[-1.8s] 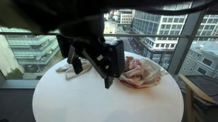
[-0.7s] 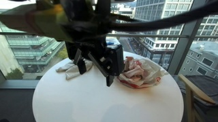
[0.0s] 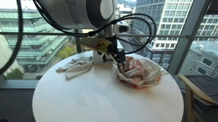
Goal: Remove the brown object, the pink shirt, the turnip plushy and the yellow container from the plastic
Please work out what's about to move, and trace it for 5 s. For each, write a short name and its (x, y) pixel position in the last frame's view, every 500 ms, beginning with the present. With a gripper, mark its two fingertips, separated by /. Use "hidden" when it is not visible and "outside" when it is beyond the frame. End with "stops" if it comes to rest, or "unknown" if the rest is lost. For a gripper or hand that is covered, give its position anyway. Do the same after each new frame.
pink shirt: (134, 71) (134, 71) (134, 71) (135, 73) (133, 71) (132, 69) (136, 55) (146, 47) (147, 69) (141, 103) (140, 107)
brown object with black strap: (126, 66) (126, 66) (126, 66) (126, 68) (125, 64) (124, 60) (126, 46) (131, 31) (131, 52) (127, 86) (126, 98)
gripper: (119, 68)/(105, 62) (124, 66)/(114, 61) (135, 66)/(124, 63) (138, 71)/(129, 69) (135, 70)/(131, 69) (132, 63)/(128, 62) (134, 47)/(129, 47) (148, 24)/(141, 26) (149, 49)/(141, 49) (141, 87)/(135, 84) (138, 103)/(133, 100)

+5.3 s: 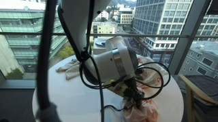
turnip plushy: hidden hidden (134, 73) (134, 73) (134, 73) (135, 74) (137, 72) (131, 71) (115, 91) (108, 104) (108, 104)
gripper: (138, 107)/(133, 104) (148, 91)/(134, 90) (138, 65)/(124, 65) (131, 68)/(120, 65) (138, 74)/(128, 71) (140, 76)/(132, 73) (139, 70)/(136, 70) (135, 63)/(133, 62) (120, 82)/(117, 81) (113, 93)/(107, 91) (123, 70)/(110, 66)

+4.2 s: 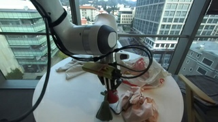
yellow container: hidden hidden hidden (127, 74) (127, 74) (126, 74) (126, 73) (125, 69) (122, 65) (119, 71) (119, 85)
gripper: (112, 93)/(110, 92) (118, 82)/(108, 80) (124, 68)/(112, 64) (128, 71)/(117, 68) (134, 70)/(124, 67) (135, 76)/(125, 73) (133, 79)/(125, 75) (130, 75)/(125, 73) (129, 63)/(124, 62) (121, 70)/(114, 69) (126, 88)/(119, 87)

